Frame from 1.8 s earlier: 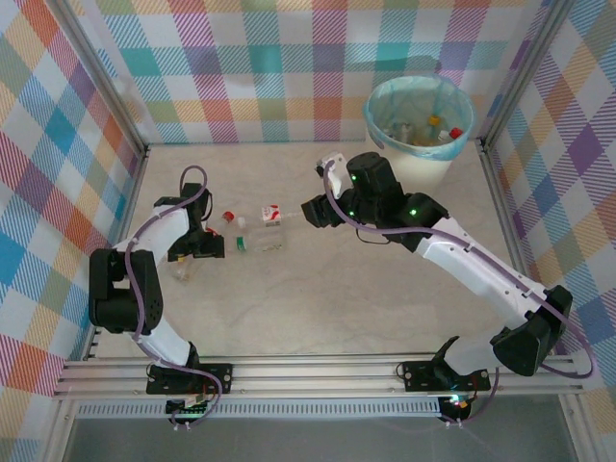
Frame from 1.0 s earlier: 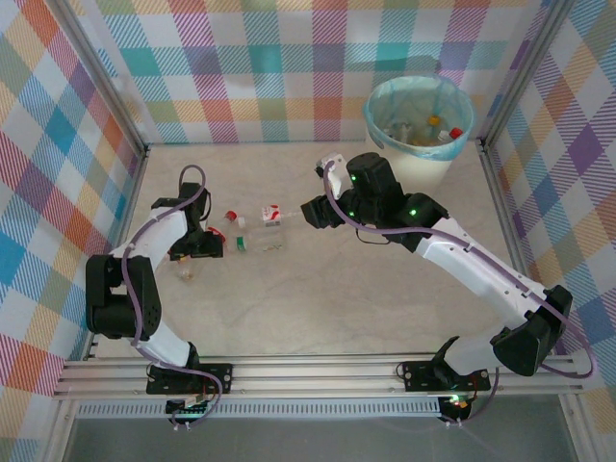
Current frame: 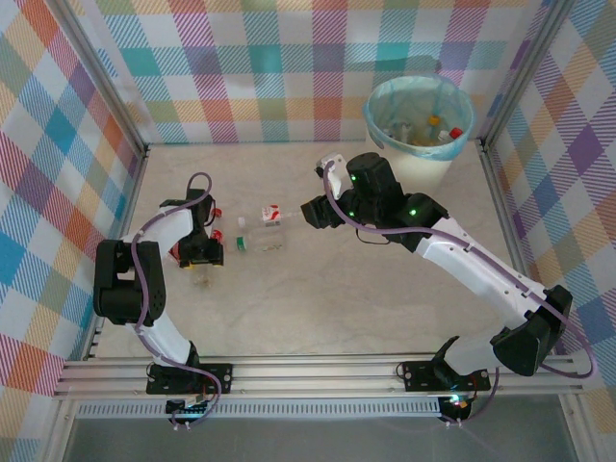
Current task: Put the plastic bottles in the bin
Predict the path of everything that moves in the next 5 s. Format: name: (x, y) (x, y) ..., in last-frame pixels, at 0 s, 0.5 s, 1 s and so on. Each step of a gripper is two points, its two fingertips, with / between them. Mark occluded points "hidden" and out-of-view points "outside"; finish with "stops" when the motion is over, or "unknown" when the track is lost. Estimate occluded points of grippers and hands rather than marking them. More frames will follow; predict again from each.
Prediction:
large cola bottle with red cap: (208, 248) (203, 231) (216, 226) (234, 224) (239, 227) (245, 225) (253, 211) (260, 193) (298, 160) (384, 105) hidden
robot's left gripper: (195, 266)/(214, 265) (192, 253)/(210, 251) (208, 234)/(224, 236) (228, 247)/(240, 253) (235, 250)/(245, 258) (238, 250)/(251, 259) (227, 235)/(248, 248) (209, 235)/(242, 252) (196, 218)/(232, 237) (215, 184)/(249, 203) (224, 177)/(256, 193)
robot's right gripper: (305, 206)/(324, 192) (306, 206)/(325, 193) (279, 187)/(294, 176) (245, 174)/(256, 165) (237, 181)/(244, 176) (250, 189)/(253, 185) (252, 180)/(256, 174) (254, 166)/(259, 161) (287, 120)/(295, 114) (381, 61)/(392, 56) (398, 60)/(409, 55)

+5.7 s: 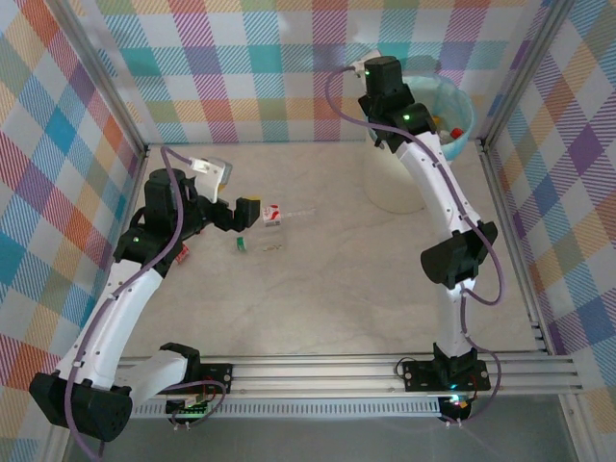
robot's left gripper: (225, 184)/(257, 198) (226, 186)/(258, 200) (226, 187)/(258, 201) (225, 187)/(258, 201) (222, 189)/(255, 201) (205, 190)/(242, 192) (157, 224)/(192, 212) (203, 223)/(235, 233) (237, 230)/(253, 254) (246, 240)/(257, 261) (239, 234)/(253, 254)
robot's right gripper: (386, 90)/(394, 85) (387, 97)/(408, 85) (380, 117)/(401, 108) (393, 121)/(418, 115) (412, 128)/(443, 126) (407, 108)/(444, 108) (307, 145)/(342, 128) (286, 198)/(315, 177) (297, 195)/(326, 172) (300, 197)/(330, 176) (301, 199)/(331, 178)

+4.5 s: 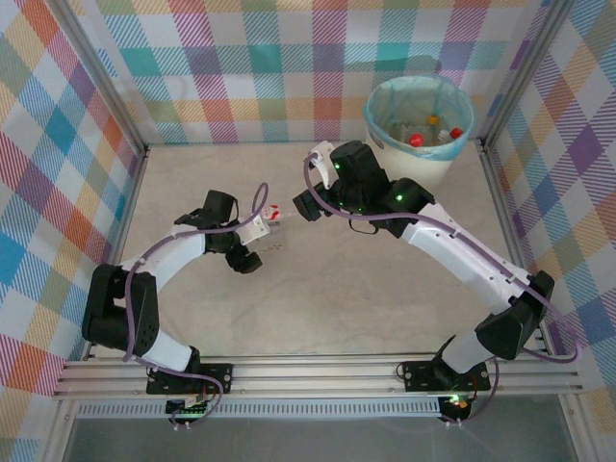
clear bottle with green cap: (261, 243) (261, 243) (262, 242) (263, 243) (267, 231) (270, 217) (271, 208) (273, 198) (307, 163) hidden hidden
robot's left gripper: (246, 240)/(257, 261) (239, 234)/(254, 254) (237, 236)/(251, 254) (245, 250)/(252, 261) (249, 241)/(254, 251) (268, 210)/(274, 222) (274, 204)/(281, 216) (274, 201)/(280, 213) (263, 189)/(280, 214) stops
robot's right gripper: (300, 197)/(330, 176) (301, 199)/(331, 178) (302, 199)/(332, 178) (305, 199)/(335, 178) (314, 196)/(345, 175) (300, 187)/(333, 164) (279, 172)/(310, 154) (274, 180)/(297, 171) (298, 146)/(317, 140) (364, 77)/(387, 66) (376, 92)/(406, 78)

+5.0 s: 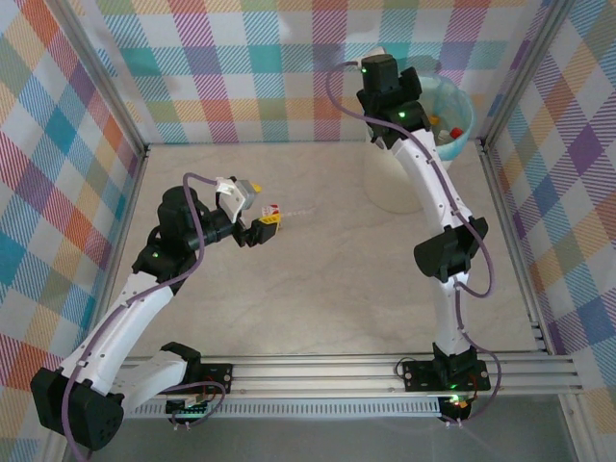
clear bottle with white cap and red-white label: (277, 216) (277, 216) (277, 216) (277, 216) (278, 217) (278, 218) (281, 221) (283, 223) (291, 209) (301, 192) (306, 193)
robot's left gripper: (262, 190)/(280, 215) (263, 192)/(282, 216) (262, 194)/(282, 216) (252, 190)/(275, 212) (238, 179)/(268, 198) (247, 189)/(270, 206) (265, 204)/(279, 223) (276, 222)/(284, 235) (273, 208)/(282, 221) (288, 187)/(297, 205) (298, 196)/(305, 216)
robot's right gripper: (377, 92)/(406, 78) (379, 102)/(407, 92) (379, 125)/(409, 118) (377, 108)/(413, 104) (407, 114)/(441, 111) (399, 143)/(433, 140) (390, 158)/(426, 154) (388, 157)/(423, 152) (382, 157)/(415, 152) (347, 156)/(369, 147) (322, 173)/(337, 165)

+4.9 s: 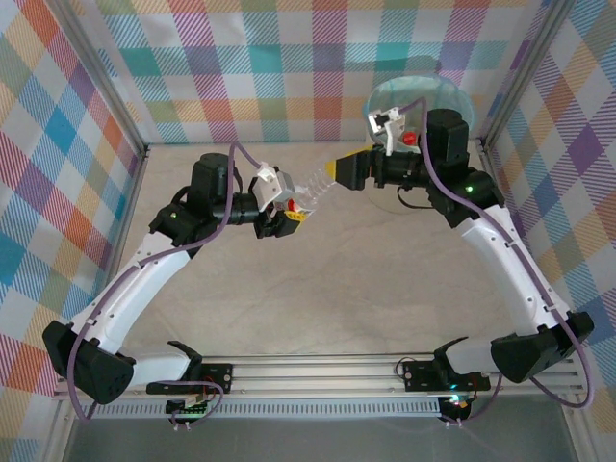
clear bottle with white cap and red-white label: (306, 193) (305, 193) (317, 180) (396, 73) (404, 93) hidden hidden hidden (423, 123) hidden hidden
robot's left gripper: (298, 196)/(305, 216) (297, 195)/(305, 217) (288, 183)/(302, 215) (263, 172)/(284, 208) (262, 186)/(283, 220) (259, 189)/(280, 223) (261, 192)/(282, 225) (261, 193)/(282, 226) (255, 186)/(279, 216) (187, 189)/(226, 194) (148, 230)/(182, 219)
robot's right gripper: (327, 167)/(343, 159) (322, 176)/(334, 170) (335, 160)/(348, 156) (389, 66)/(415, 58) (371, 91)/(392, 78) (381, 109)/(417, 94) (384, 109)/(411, 102) (392, 123)/(414, 120) (391, 114)/(416, 113) (400, 110)/(425, 110) (327, 148)/(351, 141)

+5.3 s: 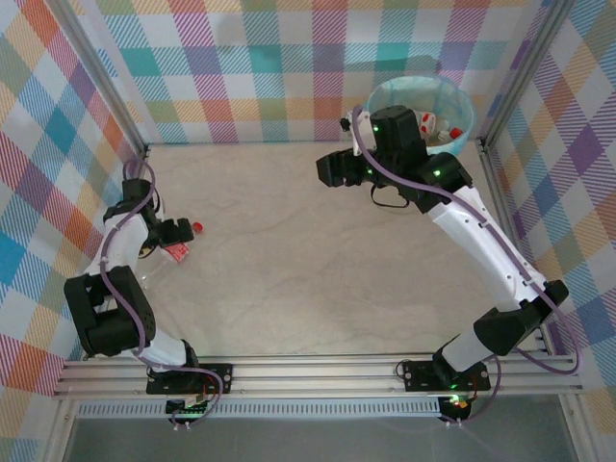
slim cola bottle with red cap: (169, 255) (175, 258) (182, 251) (215, 207) (263, 186) (282, 186) (325, 155) (396, 98) (400, 114) (397, 117) (394, 120)
robot's left gripper: (150, 247)/(184, 237) (161, 271)/(190, 265) (172, 269)/(189, 266) (209, 214)/(224, 213) (267, 194)/(277, 202) (292, 199)/(298, 209) (282, 185)/(298, 206) (261, 172)/(283, 201) (267, 181)/(289, 206) stops
robot's right gripper: (320, 165)/(344, 157) (320, 169)/(344, 159) (321, 170)/(344, 161) (318, 170)/(341, 161) (289, 174)/(304, 163) (279, 183)/(287, 172) (295, 153)/(308, 143) (393, 68)/(420, 56) (401, 112)/(422, 102) (407, 103)/(445, 96) (418, 90)/(441, 89)

